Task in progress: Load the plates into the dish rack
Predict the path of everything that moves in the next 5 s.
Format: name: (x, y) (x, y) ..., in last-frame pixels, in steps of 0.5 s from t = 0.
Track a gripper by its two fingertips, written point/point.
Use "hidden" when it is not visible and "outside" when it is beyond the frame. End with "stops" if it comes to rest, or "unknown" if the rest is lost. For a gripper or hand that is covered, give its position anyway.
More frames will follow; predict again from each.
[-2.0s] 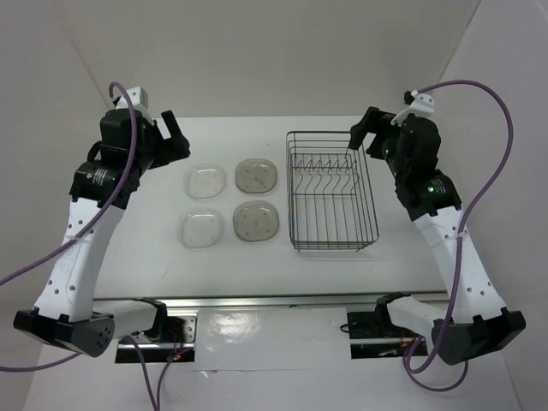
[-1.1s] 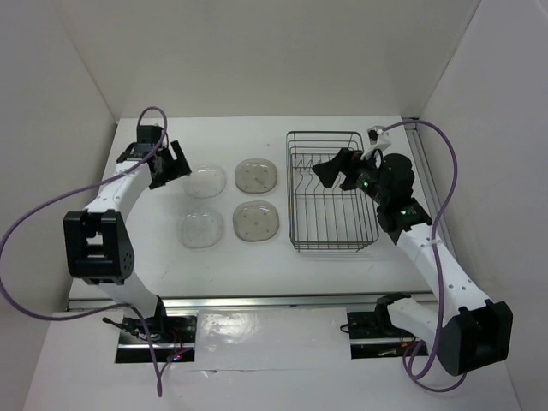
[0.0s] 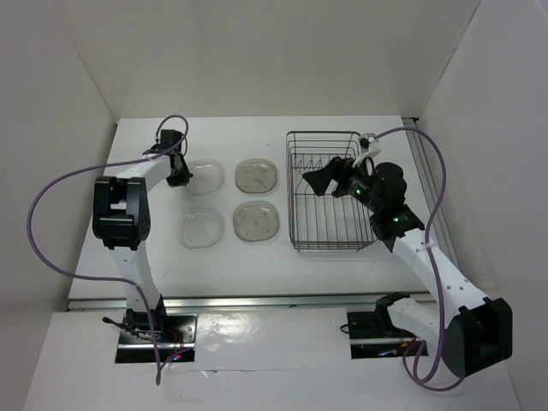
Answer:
clear plate: (203, 177) (204, 168) (223, 139) (247, 153) (243, 151) (244, 151) (258, 151) (305, 143) (312, 152) hidden hidden
robot's left gripper: (183, 184)/(183, 184) (177, 178)/(177, 178) (204, 140)/(204, 140) (222, 153)/(222, 153) (217, 150)/(217, 150) (218, 151)/(218, 151) (207, 152)/(236, 152) (191, 155)/(222, 152) (190, 157)/(221, 153) (193, 158)/(223, 155) (196, 157)/(226, 155)
robot's right gripper: (304, 174)/(325, 170) (298, 177)/(318, 174) (256, 162)/(273, 150) (255, 154)/(275, 144) (263, 152)/(281, 144) (265, 154)/(266, 153) (276, 151)/(276, 151) (329, 139)/(330, 139) (334, 156)/(334, 156) (330, 160)/(330, 160) (325, 157)/(325, 157)

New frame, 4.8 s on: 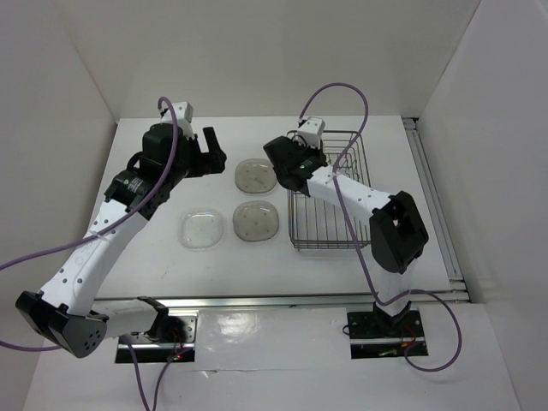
smoky brown plate: (256, 176) (256, 176) (256, 176) (256, 176) (256, 176) (256, 176) (256, 176) (256, 176) (256, 176) (256, 173) (239, 168)
robot's left gripper: (195, 158)/(225, 155) (197, 156)/(227, 154) (198, 156)/(228, 154) (199, 157)/(228, 154) (199, 157)/(229, 155) (199, 157)/(229, 155) (215, 162)/(242, 160) (221, 168)/(244, 164) (224, 176)/(244, 174) (232, 180)/(242, 179) (227, 169)/(227, 169)
robot's right gripper: (325, 157)/(325, 157) (327, 157)/(327, 157) (329, 155)/(329, 155) (328, 157)/(328, 157) (319, 158)/(325, 160) (309, 161)/(327, 164) (306, 139)/(337, 146) (283, 164)/(313, 161) (281, 172)/(311, 168) (290, 168)/(319, 166) (293, 168)/(323, 165)

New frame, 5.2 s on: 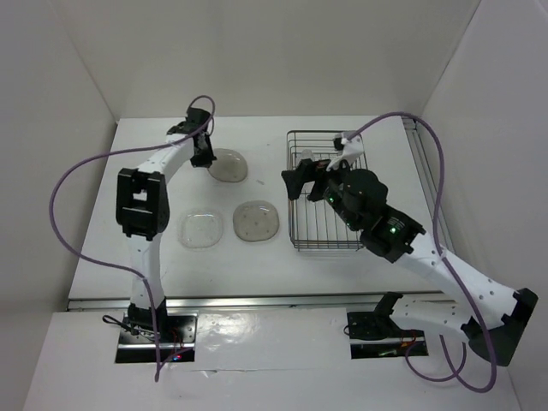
smoky brown plate: (227, 165) (228, 136) (242, 144) (253, 144) (266, 140) (302, 127) hidden hidden hidden hidden (313, 171)
robot's left gripper: (209, 165)/(209, 165) (201, 123)/(201, 123) (221, 145)/(221, 145) (231, 142)/(231, 142) (236, 141)/(236, 141) (217, 146)/(242, 143) (205, 142)/(233, 137) stops
robot's right gripper: (283, 171)/(314, 165) (276, 165)/(301, 159) (277, 146)/(297, 138) (273, 147)/(289, 142) (280, 139)/(280, 138) (310, 129)/(311, 129) (365, 136)/(366, 137) (351, 146)/(352, 146) (341, 152)/(342, 152) (333, 153)/(333, 153) (321, 155)/(331, 156)

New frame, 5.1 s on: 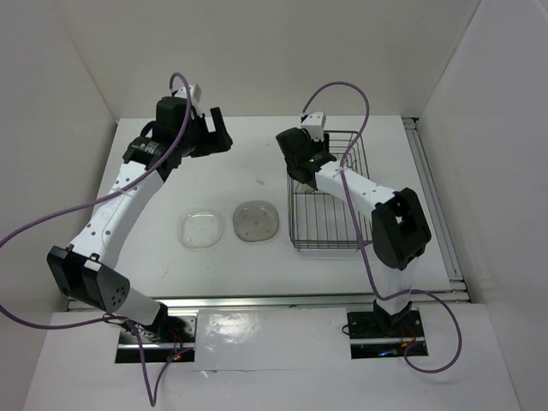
clear plate: (201, 229) (201, 229) (201, 229) (201, 229) (207, 225) (205, 223) (195, 218) (198, 193) (210, 185) (233, 167) (281, 129)
robot's left gripper: (204, 145)/(231, 141) (192, 167)/(220, 160) (171, 230)/(198, 222) (172, 240)/(195, 232) (186, 237)/(191, 234) (181, 236)/(185, 234) (172, 228)/(174, 227) (176, 199)/(177, 198) (190, 185)/(191, 185) (193, 187)/(195, 186) (174, 192)/(199, 184)
robot's right gripper: (317, 155)/(330, 155) (294, 130)/(324, 131) (277, 169)/(304, 158) (273, 175)/(298, 162) (273, 175)/(297, 162) (272, 175)/(297, 162) (272, 175)/(297, 162) (256, 171)/(276, 157) (237, 172)/(252, 163) (235, 171)/(235, 171) (298, 128)/(299, 128)

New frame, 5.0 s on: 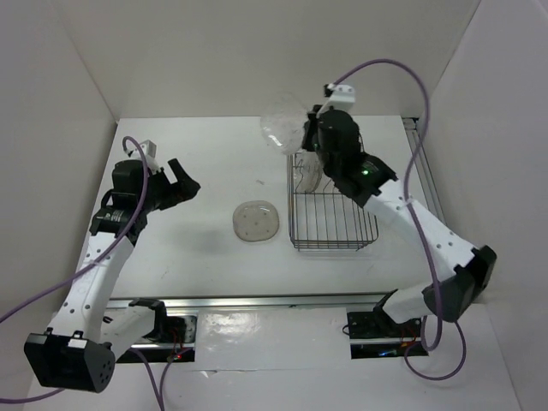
clear plate: (285, 125) (347, 134) hidden hidden hidden hidden (325, 171) stops
smoky brown plate: (256, 221) (256, 221) (256, 221) (256, 221) (256, 221) (256, 221) (256, 221) (256, 221) (254, 220) (248, 216) (232, 203)
robot's left gripper: (174, 193)/(199, 184) (175, 197)/(199, 187) (176, 197)/(200, 188) (176, 196)/(199, 187) (177, 196)/(200, 188) (178, 197)/(202, 189) (191, 205)/(214, 195) (216, 227)/(239, 221) (224, 225)/(237, 221) (226, 221)/(229, 221) (210, 209)/(211, 209)
robot's right gripper: (308, 124)/(309, 124) (368, 134)/(368, 134) (356, 151)/(356, 151) (346, 157)/(347, 157) (334, 164)/(343, 164) (318, 156)/(346, 157) (329, 119)/(363, 125) (313, 138)/(346, 139) (318, 137)/(352, 139) (317, 139)/(351, 140) (311, 138)/(345, 138)

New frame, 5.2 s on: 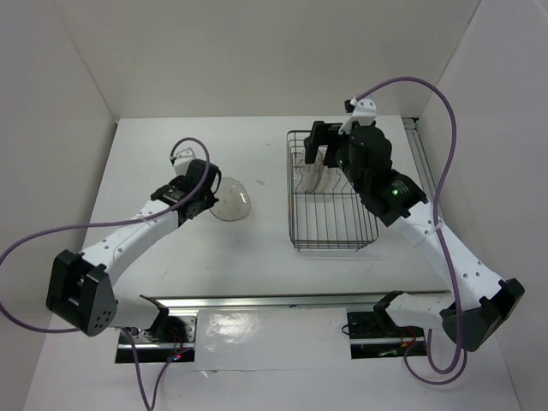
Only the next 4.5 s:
smoky brown plate: (228, 199) (229, 183) (239, 184) (242, 181) (328, 146) (363, 144) (351, 162) (344, 167) (339, 172) (339, 172)
robot's left gripper: (206, 199)/(207, 199) (203, 185)/(203, 185) (214, 183)/(214, 183) (209, 184)/(223, 181) (185, 182)/(215, 174) (180, 202)/(210, 198) stops
robot's right gripper: (305, 140)/(338, 138) (264, 163)/(287, 150) (251, 177)/(268, 165) (262, 167)/(262, 167) (356, 116)/(356, 116) (391, 141)/(391, 141) (372, 156)/(372, 156) (367, 159)/(367, 159) (351, 160)/(363, 160) (328, 139)/(359, 139)

